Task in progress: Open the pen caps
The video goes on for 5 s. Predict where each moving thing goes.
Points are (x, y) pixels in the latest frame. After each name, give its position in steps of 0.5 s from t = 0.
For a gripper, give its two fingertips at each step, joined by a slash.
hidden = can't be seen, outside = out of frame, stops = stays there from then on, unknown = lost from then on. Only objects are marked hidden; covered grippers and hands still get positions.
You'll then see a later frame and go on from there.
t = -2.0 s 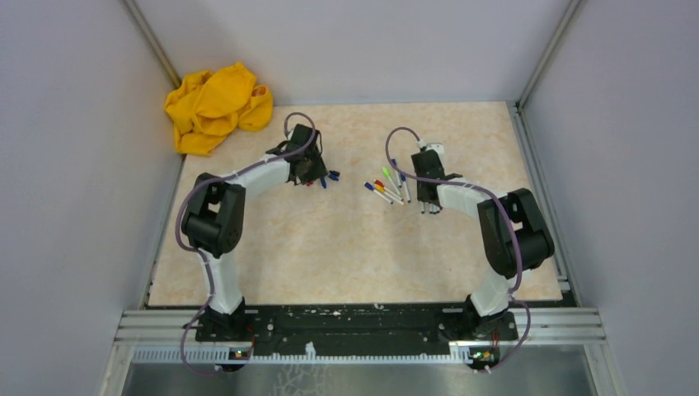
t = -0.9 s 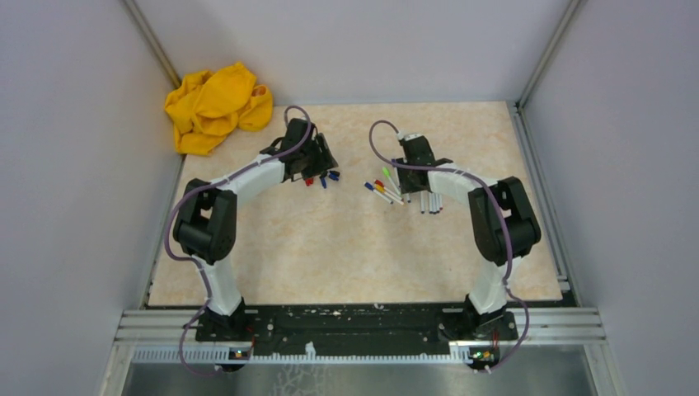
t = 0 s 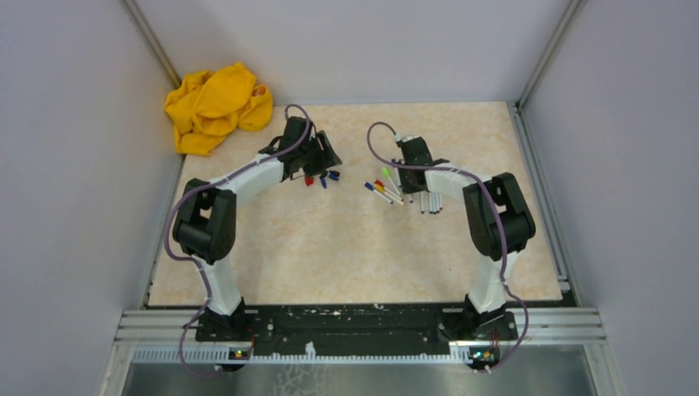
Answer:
white pen with blue tip: (408, 188) (402, 181) (380, 172) (377, 172) (376, 171) (371, 158) (347, 137) (361, 149) (371, 158) (371, 159) (380, 162)
blue pen cap: hidden hidden (375, 161) (372, 161) (370, 159) (364, 146) (341, 125) (355, 137) (366, 146) (366, 147) (376, 151)
robot's left gripper: (325, 169)/(340, 162) (353, 160)/(365, 151) (369, 163)/(380, 155) (375, 160)/(377, 159) (369, 155)/(370, 155) (367, 143)/(368, 142) (332, 118)/(333, 117) (348, 141)/(349, 140) (366, 146)/(367, 145) stops
robot's right gripper: (408, 188)/(409, 188) (401, 179)/(401, 179) (380, 174)/(380, 174) (377, 173)/(377, 173) (374, 172)/(374, 172) (375, 167)/(376, 167) (383, 193)/(383, 193) (364, 170)/(381, 165) (360, 169)/(376, 164) (366, 170)/(367, 170) (372, 170)/(374, 169)

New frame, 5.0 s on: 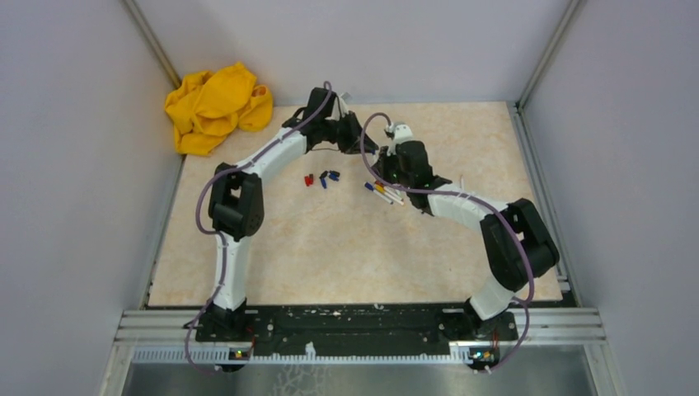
white pen with blue tip: (381, 162) (395, 191) (403, 193) (409, 196) (413, 199) (416, 201) (417, 201) (422, 201) (430, 201) stops
blue pen cap: (377, 151) (349, 146) (329, 164) (321, 180) (319, 186) stops
robot's left gripper: (372, 146)/(373, 145) (314, 113)/(315, 112) (322, 161)/(323, 160) (321, 178)/(323, 177) (313, 185)/(322, 182) (314, 185)/(323, 181) (316, 179)/(324, 176) (318, 178)/(326, 174) (318, 177)/(327, 173) (317, 176)/(335, 168) (318, 170)/(337, 161)
robot's right gripper: (373, 169)/(374, 169) (378, 196)/(379, 196) (397, 187)/(399, 187) (408, 195)/(410, 195) (413, 197)/(415, 197) (416, 202)/(419, 202) (417, 201)/(423, 201) (423, 202)/(430, 202) (421, 198)/(428, 197) (397, 167)/(407, 166) (393, 170)/(403, 169)

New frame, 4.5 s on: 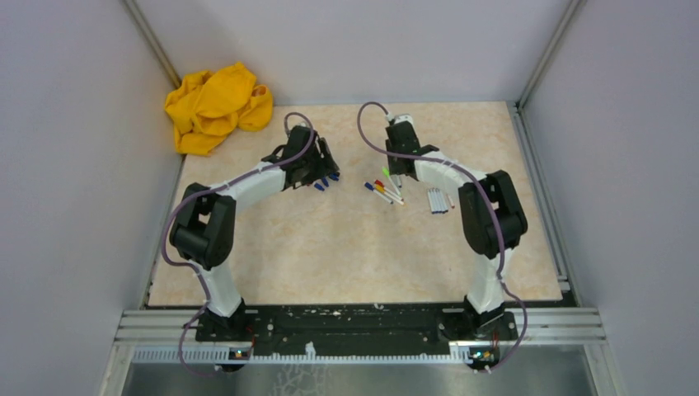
white pen with blue tip: (396, 173) (398, 174) (399, 176) (400, 177) (382, 175) (373, 175) (369, 176) (367, 176) (367, 175) (370, 179) (385, 198)
blue pen cap: hidden hidden hidden hidden (369, 163) (367, 164) (364, 165) (363, 164) (362, 163) (357, 160) (330, 142)
robot's left gripper: (317, 176)/(336, 167) (318, 170)/(337, 161) (319, 169)/(337, 160) (326, 167)/(344, 157) (351, 173)/(364, 163) (361, 166)/(370, 159) (365, 163)/(365, 163) (366, 164)/(367, 163) (367, 161)/(368, 161) (361, 155)/(361, 154) (333, 140)/(334, 140)
robot's right gripper: (396, 167)/(406, 165) (393, 170)/(403, 169) (395, 172)/(402, 171) (400, 176)/(401, 176) (380, 171)/(381, 171) (367, 174)/(367, 174) (365, 174)/(365, 174) (364, 175)/(367, 174) (362, 174)/(365, 173) (364, 177)/(365, 177) (380, 192)/(381, 192)

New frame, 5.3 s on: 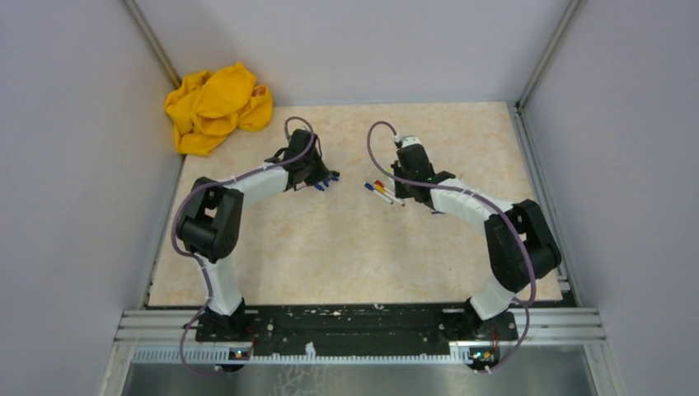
white pen with blue tip: (400, 193) (412, 195) (416, 198) (421, 200) stops
blue pen cap: (325, 180) (317, 188) stops
robot's left gripper: (327, 175)/(328, 175) (315, 185)/(316, 185) (311, 191)/(317, 188) (309, 190)/(318, 186) (310, 181)/(321, 176) (312, 176)/(331, 165) (307, 175)/(319, 158) (315, 171)/(328, 158) (309, 167)/(326, 155) stops
robot's right gripper: (399, 188)/(400, 188) (412, 190)/(413, 190) (418, 194)/(419, 194) (420, 195)/(425, 195) (421, 194)/(429, 193) (398, 176)/(410, 173) (388, 181)/(400, 178) (389, 187)/(401, 183) (389, 185)/(401, 181) stops

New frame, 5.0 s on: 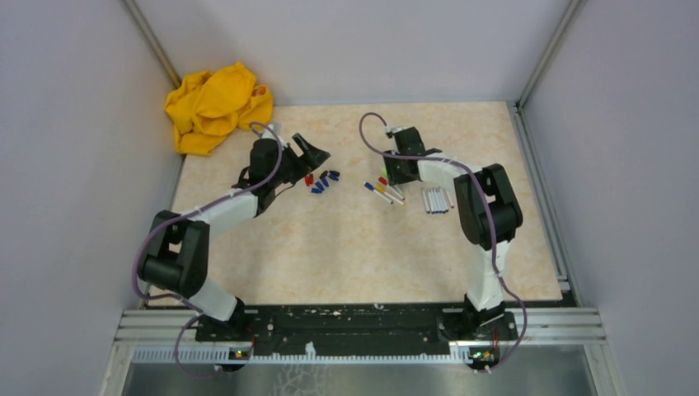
white pen with green tip: (394, 182) (397, 182) (400, 183) (392, 174) (381, 175) (378, 177) (378, 178) (379, 178) (381, 175) (387, 163) (386, 167)
green pen cap: (384, 171) hidden hidden (383, 166) (374, 165) (369, 166) (370, 167) (372, 167) (373, 163) (379, 152) (378, 156)
robot's left gripper: (311, 166)/(328, 154) (316, 160)/(335, 149) (327, 165)/(346, 155) (349, 164)/(366, 155) (363, 166)/(374, 157) (368, 164)/(375, 158) (372, 161)/(372, 161) (374, 162)/(375, 162) (373, 159)/(374, 159) (374, 145)/(375, 145) (373, 150)/(374, 150)
robot's right gripper: (391, 181)/(402, 179) (397, 181)/(399, 180) (400, 184)/(401, 184) (388, 177)/(389, 177) (377, 175)/(378, 175) (371, 176)/(373, 175) (371, 176)/(373, 175) (370, 176)/(374, 175) (373, 173)/(373, 173) (378, 160)/(379, 160) (378, 166)/(379, 166)

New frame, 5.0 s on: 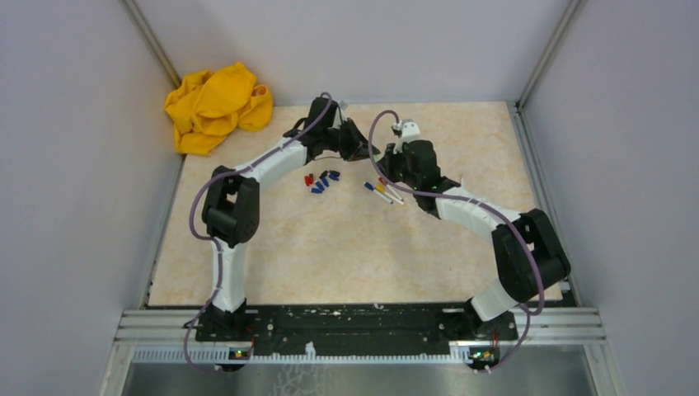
white pen with green tip: (386, 167) (354, 144) (342, 134) (355, 152) (365, 159) (367, 160) (366, 160) (366, 157) (369, 150) (387, 188) (405, 186)
green pen cap: (378, 156) (349, 134) (335, 125) (349, 141) (360, 148) (361, 148) (361, 148) (360, 146) (362, 138) (336, 121) (327, 181)
robot's left gripper: (373, 150)/(374, 150) (347, 129)/(348, 128) (334, 121)/(335, 120) (352, 133)/(353, 133) (365, 145)/(366, 145) (367, 144)/(368, 143) (365, 146)/(366, 146) (365, 147)/(366, 147) (365, 135)/(365, 134) (333, 114)/(334, 113) (326, 177)/(327, 176)
robot's right gripper: (378, 166)/(379, 166) (380, 195)/(380, 195) (377, 198)/(388, 195) (362, 174)/(380, 169) (358, 164)/(376, 159) (362, 165)/(365, 164) (360, 165)/(370, 162) (362, 163)/(363, 163) (363, 155)/(364, 155) (374, 185)/(376, 184) (401, 178)/(402, 178)

